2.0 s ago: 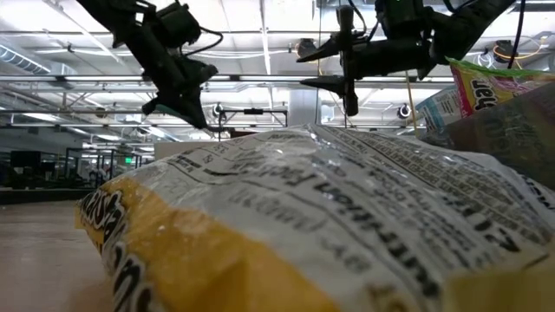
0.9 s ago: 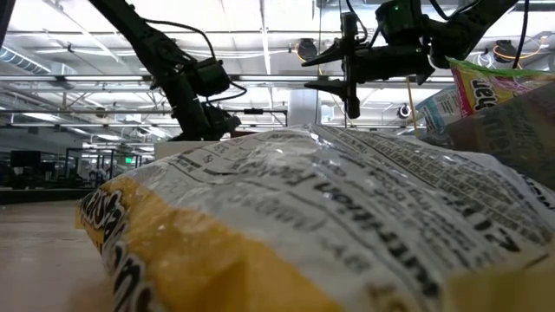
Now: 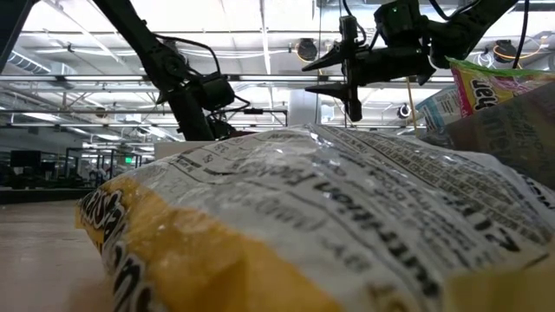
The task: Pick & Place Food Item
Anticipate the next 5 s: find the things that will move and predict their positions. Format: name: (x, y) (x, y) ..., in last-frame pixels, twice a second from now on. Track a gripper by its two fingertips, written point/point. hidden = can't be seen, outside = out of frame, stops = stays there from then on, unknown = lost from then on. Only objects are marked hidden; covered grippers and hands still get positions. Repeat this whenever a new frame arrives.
robot's left gripper: (223, 182)/(225, 182) (221, 182)/(224, 181) (222, 182)/(225, 181) (222, 184)/(225, 183) (225, 193)/(230, 191) (229, 186)/(233, 184) (231, 109)/(234, 105) outside (144, 13)/(143, 5) (176, 33)/(174, 24) outside

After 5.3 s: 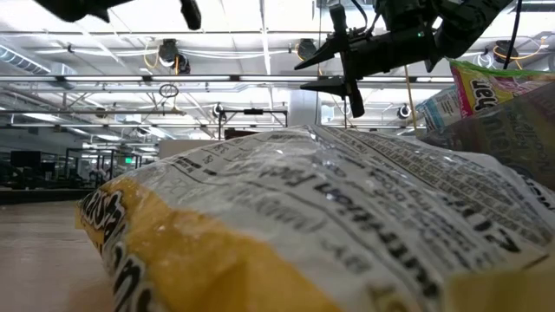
robot's left gripper: outside outside outside outside outside outside (231, 14)/outside (248, 27)/outside (248, 27)/outside (246, 29)/outside (241, 32)/(243, 0)
robot's right gripper: (296, 67)/(301, 84) (294, 63)/(299, 80) (292, 52)/(296, 72) (291, 49)/(295, 69) outside outside/(295, 1) (333, 37)/(330, 63) (368, 114)/(361, 128) (378, 153)/(360, 159) (414, 154)/(388, 163) (418, 162)/(394, 160)

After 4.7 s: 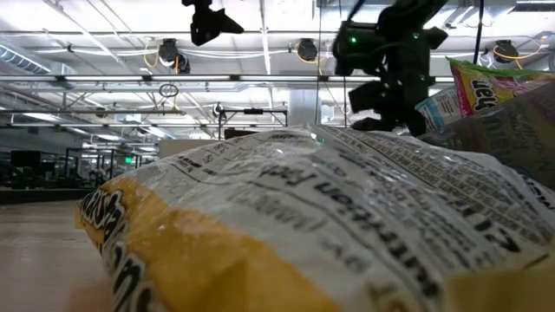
robot's left gripper: (244, 30)/outside (242, 33)/(244, 2) (242, 34)/(245, 3) (241, 37)/(247, 6) (241, 43)/(248, 16) (241, 44)/(248, 16) (241, 44)/(248, 16) (241, 44)/(248, 16) (241, 44)/(248, 16) (242, 43)/(248, 16) (247, 41)/(252, 16)
robot's right gripper: (418, 172)/(392, 175) (405, 139)/(386, 135) (417, 146)/(393, 135) (430, 175)/(399, 158) (436, 181)/(407, 167) (422, 200)/(396, 183) (409, 195)/(393, 185) (395, 185)/(394, 185) (384, 165)/(384, 165) (386, 131)/(386, 131) (356, 52)/(356, 52)

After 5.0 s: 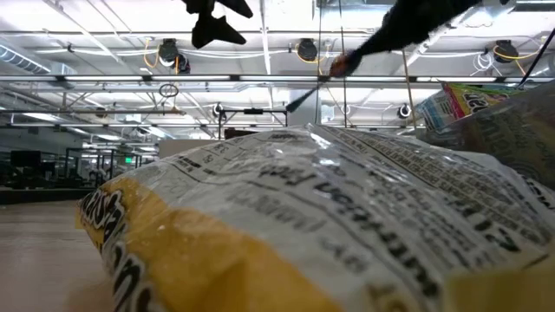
iridescent spoon: (326, 80) (306, 33) (290, 12) (283, 10) (277, 8) (272, 6) hidden hidden hidden hidden hidden
robot's left gripper: (247, 41)/(252, 16) (257, 40)/(260, 17) (271, 39)/(272, 15) (268, 45)/(268, 22) (276, 24)/outside (270, 12)/outside outside outside outside outside outside
robot's right gripper: (356, 52)/(356, 52) outside outside outside outside outside outside outside outside stops

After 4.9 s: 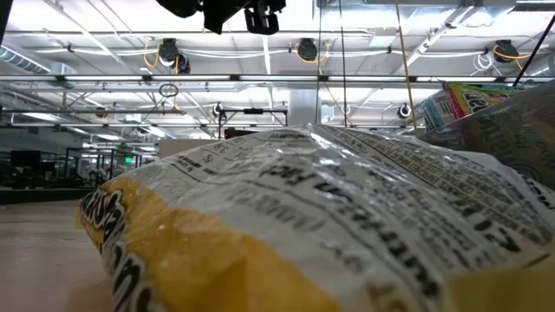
iridescent spoon: hidden hidden hidden hidden (234, 13) (221, 35) (209, 58) (204, 78) (225, 104) (225, 132) hidden
robot's left gripper: outside outside outside outside (281, 8)/(281, 7) (249, 51)/(249, 50) (212, 72)/(212, 72) (213, 87)/(214, 86) (232, 113)/(233, 113) (235, 141)/(236, 141) (225, 154)/(226, 153)
robot's right gripper: outside outside outside outside outside outside outside/(319, 3) outside/(322, 20) stops

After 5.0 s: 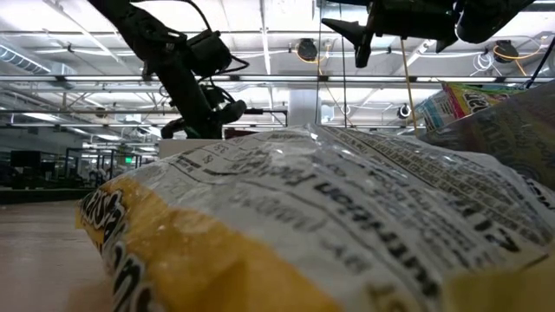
robot's left gripper: (225, 154)/(226, 153) (226, 161)/(227, 161) (228, 180)/(229, 180) (227, 185)/(228, 185) (225, 187)/(231, 185) (236, 133)/(243, 126) (225, 21)/(225, 7) outside stops
robot's right gripper: outside/(322, 19) (325, 2)/(322, 21) (324, 3)/(322, 22) (324, 6)/(322, 25) (324, 6)/(322, 25) (324, 7)/(321, 27) (322, 17)/(322, 35) (322, 18)/(322, 37) stops

